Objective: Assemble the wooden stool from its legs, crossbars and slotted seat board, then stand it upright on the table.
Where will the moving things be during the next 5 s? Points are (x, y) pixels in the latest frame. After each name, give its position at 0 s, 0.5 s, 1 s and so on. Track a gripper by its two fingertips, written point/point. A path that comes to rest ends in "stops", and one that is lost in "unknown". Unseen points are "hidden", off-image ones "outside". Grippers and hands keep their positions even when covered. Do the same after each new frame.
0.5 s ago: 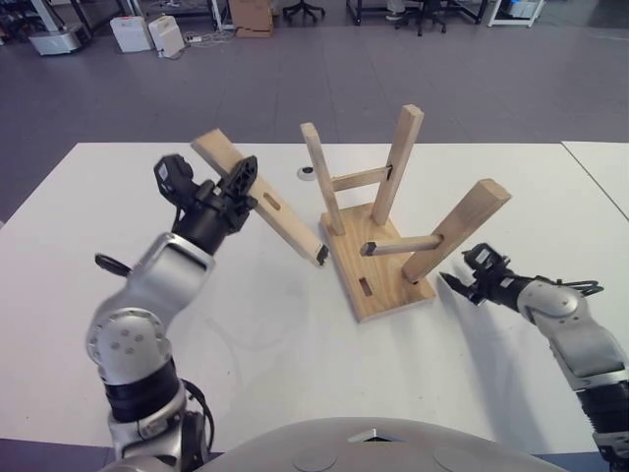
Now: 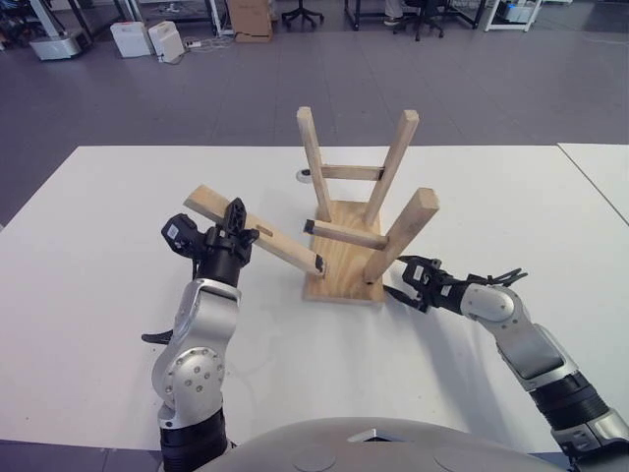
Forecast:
wooden stool leg: (255, 231) (268, 225) (281, 218) (287, 216) (289, 217) (291, 218) (304, 228) (316, 239) (324, 245) stops
wooden stool assembly: (358, 216) (355, 215) (352, 214) (352, 214) (353, 215) (354, 215) (359, 218) (367, 222) stops
left gripper: (239, 199)/(230, 210) (263, 193)/(247, 204) (286, 187)/(264, 197) (305, 190)/(277, 194) (320, 198)/(286, 193) (335, 206)/(296, 193) (342, 203)/(300, 191) (346, 108)/(293, 82) (359, 166)/(325, 141) (352, 124)/(316, 107) (365, 146)/(328, 120)
right gripper: (382, 286)/(396, 258) (379, 284)/(392, 256) (376, 283)/(389, 254) (374, 282)/(388, 253) (374, 280)/(389, 253) (374, 279)/(390, 253) (444, 220)/(465, 191) (464, 122)/(504, 95) (424, 146)/(458, 126) (421, 138)/(453, 118) (429, 157)/(459, 142)

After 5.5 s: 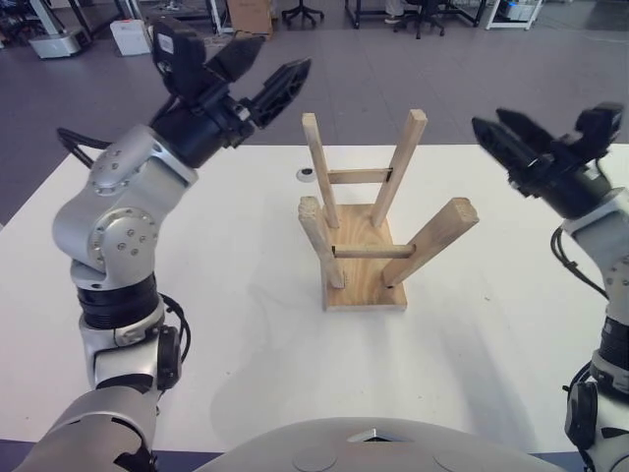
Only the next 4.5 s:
wooden stool leg: (322, 242) (309, 237) (295, 231) (294, 205) (300, 191) (300, 194) (295, 208) (290, 222) hidden (288, 271)
wooden stool assembly: (371, 224) (368, 241) (366, 257) (357, 254) (355, 235) (351, 232) (345, 239) (339, 246) (341, 205) (353, 212)
left gripper: (311, 60)/(264, 37) (302, 162)/(266, 136) (293, 263)/(267, 235) (248, 280)/(220, 269) (266, 287)/(237, 267) (274, 292)/(250, 268) (276, 296)/(259, 271) (277, 300)/(269, 274) (273, 228)/(265, 215) (279, 186)/(269, 196)
right gripper: (473, 118)/(497, 109) (449, 179)/(467, 165) (426, 241)/(437, 221) (452, 280)/(478, 264) (432, 287)/(457, 274) (419, 292)/(439, 278) (409, 297)/(423, 278) (400, 302)/(408, 278) (427, 215)/(432, 204) (455, 197)/(459, 206)

